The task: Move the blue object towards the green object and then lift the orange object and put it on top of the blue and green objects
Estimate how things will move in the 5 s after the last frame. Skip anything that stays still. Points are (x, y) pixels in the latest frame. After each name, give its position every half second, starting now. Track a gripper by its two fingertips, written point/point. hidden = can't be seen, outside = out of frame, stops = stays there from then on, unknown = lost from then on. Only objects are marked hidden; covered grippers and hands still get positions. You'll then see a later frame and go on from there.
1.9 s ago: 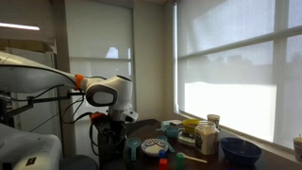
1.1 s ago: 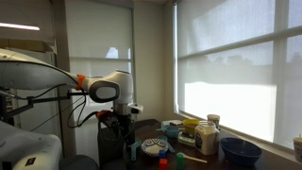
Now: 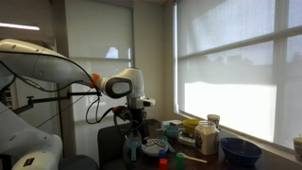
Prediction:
blue cylinder block: (162, 158) (162, 158) (162, 158) (162, 158) (163, 157) (164, 157) (167, 157) (168, 157) stops
gripper: (145, 144)/(137, 137) (151, 148)/(146, 140) (154, 153)/(152, 143) (157, 155)/(156, 145) (160, 155)/(159, 146) (161, 153)/(160, 149) (162, 152)/(162, 151) (163, 152)/(162, 149) (166, 152)/(165, 142) (169, 153)/(167, 144) (170, 154)/(169, 150)

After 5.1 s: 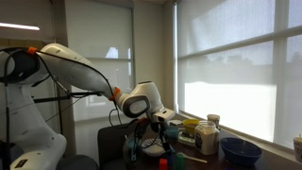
orange rectangular block: (163, 167) (163, 167) (163, 167) (163, 167) (163, 167) (163, 167) (163, 167) (163, 167) (165, 165) (167, 160) (169, 154)
gripper: (170, 154)/(169, 150) (172, 157)/(171, 152) (173, 156)/(171, 148) (168, 151)/(167, 141) (161, 157)/(160, 147) (159, 165)/(159, 154) (162, 168)/(162, 159) (164, 168)/(164, 160) (166, 166)/(166, 161) (173, 143)/(172, 139) (173, 140)/(173, 136)

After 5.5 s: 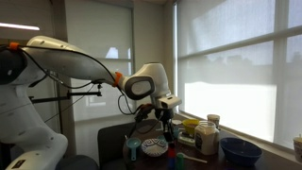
gripper: (173, 147)/(173, 143) (175, 148)/(175, 144) (175, 147)/(176, 143) (176, 147)/(176, 143) (176, 147)/(176, 143) (176, 147)/(176, 143) (176, 147)/(176, 143) (177, 147)/(177, 143) (177, 148)/(177, 141) (179, 141)/(178, 131) (174, 128)/(174, 119)

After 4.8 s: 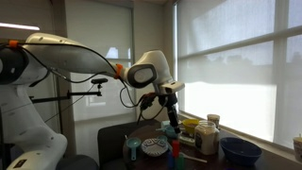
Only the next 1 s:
gripper: (178, 133)/(177, 123) (166, 124)/(168, 116) (158, 125)/(163, 116)

